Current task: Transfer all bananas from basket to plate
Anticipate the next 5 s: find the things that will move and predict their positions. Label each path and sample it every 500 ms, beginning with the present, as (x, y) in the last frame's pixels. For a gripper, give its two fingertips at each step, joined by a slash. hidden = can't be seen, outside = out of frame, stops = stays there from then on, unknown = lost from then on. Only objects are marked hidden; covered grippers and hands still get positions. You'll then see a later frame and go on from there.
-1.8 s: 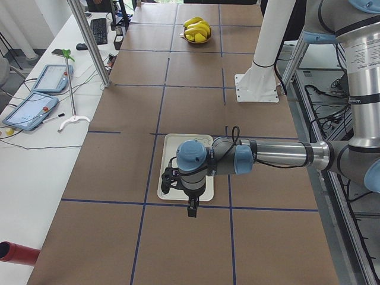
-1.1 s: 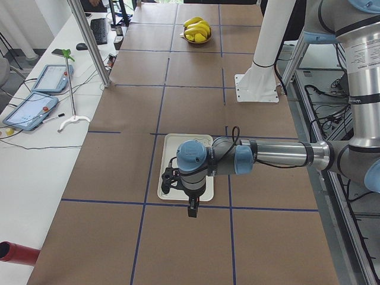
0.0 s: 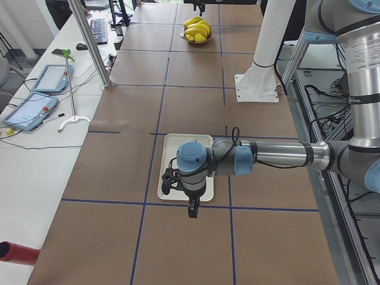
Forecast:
yellow banana: (193, 21) (193, 21) (192, 21) (192, 21) (192, 21) (192, 21) (191, 16) (190, 11) (187, 11) (183, 14) (184, 21)
robot's left gripper: (195, 213)/(198, 191) (195, 213)/(198, 191) (195, 214)/(198, 192) (196, 214)/(198, 192) (196, 214)/(198, 192) (196, 214)/(199, 192) (196, 214)/(198, 192) (195, 212)/(198, 190) (190, 200)/(195, 180) (169, 177)/(178, 159) (168, 153)/(175, 134)
robot's right gripper: (200, 15)/(194, 10) (201, 18)/(195, 13) (200, 20)/(195, 15) (200, 20)/(194, 16) (199, 20)/(194, 16) (199, 21)/(195, 17) (199, 22)/(196, 20) (197, 16)/(194, 14) (192, 11)/(190, 9) (188, 16)/(187, 14) (188, 25)/(187, 24)

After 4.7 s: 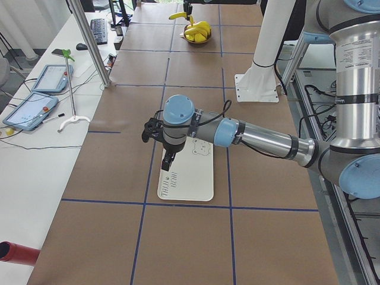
yellow banana: (181, 15) (186, 26) (190, 38) (195, 49) (196, 53) (198, 56) (199, 58) (199, 59) (198, 60) (198, 61) (196, 89)
robot's left gripper: (168, 167)/(175, 148) (171, 138)/(177, 120) (176, 103)/(178, 86) (182, 77)/(180, 61) (187, 66)/(185, 51) (190, 64)/(188, 49) (191, 63)/(190, 51) (191, 62)/(190, 52) (191, 60)/(190, 55) (190, 63)/(189, 58) (183, 93)/(181, 88)
robot's right gripper: (188, 20)/(186, 19) (190, 30)/(189, 29) (195, 45)/(194, 44) (201, 57)/(200, 56) (202, 64)/(202, 64) (204, 64)/(203, 64) (206, 65)/(204, 65) (206, 64)/(205, 65) (206, 64)/(205, 64) (203, 58)/(200, 59) (194, 51)/(193, 50)

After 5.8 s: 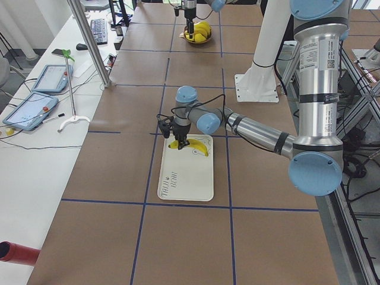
yellow banana: (191, 144) (187, 165) (184, 185) (183, 190) stops
robot's left gripper: (180, 152)/(177, 148) (176, 174)/(174, 169) (174, 188)/(173, 182) (172, 184)/(169, 167) (172, 169)/(169, 152) stops
robot's right gripper: (191, 36)/(189, 30) (194, 26)/(189, 20) (195, 23)/(190, 17) (197, 22)/(192, 16) (203, 22)/(198, 16) (205, 22)/(200, 17) (204, 20)/(200, 16) (203, 21)/(200, 17) (204, 23)/(201, 19) (205, 25)/(202, 22) (206, 26)/(203, 24)

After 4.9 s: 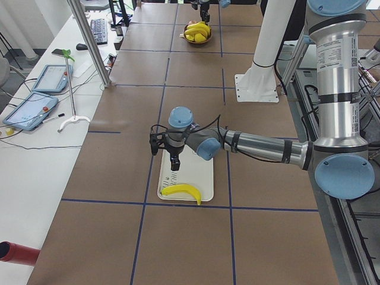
yellow banana: (198, 25) (196, 22) (193, 20) (190, 17) (184, 16) (179, 22) (183, 31) (187, 41) (191, 49) (194, 54) (196, 59)
robot's left gripper: (173, 169)/(170, 152) (173, 169)/(170, 152) (173, 169)/(171, 152) (173, 168)/(170, 152) (169, 150)/(168, 132) (167, 113)/(166, 95) (175, 88)/(172, 71) (177, 80)/(172, 64) (178, 71)/(170, 56) (185, 65)/(177, 52) (190, 65)/(182, 52)
robot's right gripper: (206, 26)/(203, 23) (205, 26)/(203, 24) (203, 23)/(201, 21) (199, 18)/(198, 16) (193, 16)/(192, 15) (188, 24)/(186, 23) (190, 33)/(188, 33) (193, 43)/(192, 43) (198, 53)/(197, 53) (202, 60)/(201, 60) (204, 62)/(203, 63)

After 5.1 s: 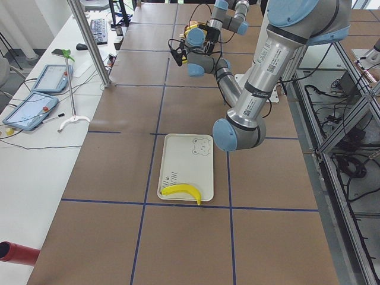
yellow banana: (197, 61) (198, 60) (198, 60) (198, 60) (198, 65) (197, 73) (196, 92) (194, 110) (190, 132) (182, 158) (180, 169)
robot's left gripper: (191, 66)/(183, 52) (192, 66)/(185, 53) (191, 64)/(186, 55) (190, 62)/(187, 58) (190, 64)/(187, 59) (188, 73)/(185, 69) (184, 98)/(182, 93) (185, 128)/(183, 123) (178, 148)/(175, 143) (173, 166)/(169, 161) (172, 180)/(169, 175)
robot's right gripper: (205, 62)/(203, 63) (205, 62)/(204, 63) (206, 63)/(204, 63) (207, 63)/(205, 64) (208, 59)/(204, 61) (203, 50)/(201, 51) (195, 43)/(194, 41) (194, 35)/(192, 31) (197, 27)/(194, 22) stops

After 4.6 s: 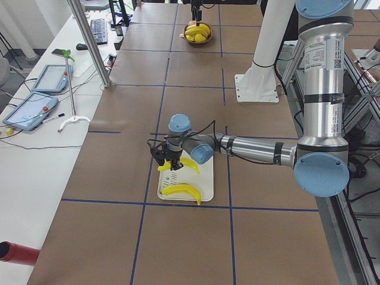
yellow banana: (180, 163) (180, 170) (179, 176) stops
robot's left gripper: (172, 169)/(168, 164) (172, 181)/(169, 175) (172, 174)/(164, 161) (173, 147)/(166, 131) (175, 139)/(169, 123) stops
robot's right gripper: (197, 26)/(193, 20) (197, 25)/(193, 20) (198, 25)/(194, 19) (203, 20)/(198, 15) (206, 20)/(201, 15) (203, 25)/(200, 20) (202, 25)/(200, 19) (203, 27)/(201, 21) (203, 28)/(201, 23) (203, 29)/(202, 25) (204, 30)/(202, 26)

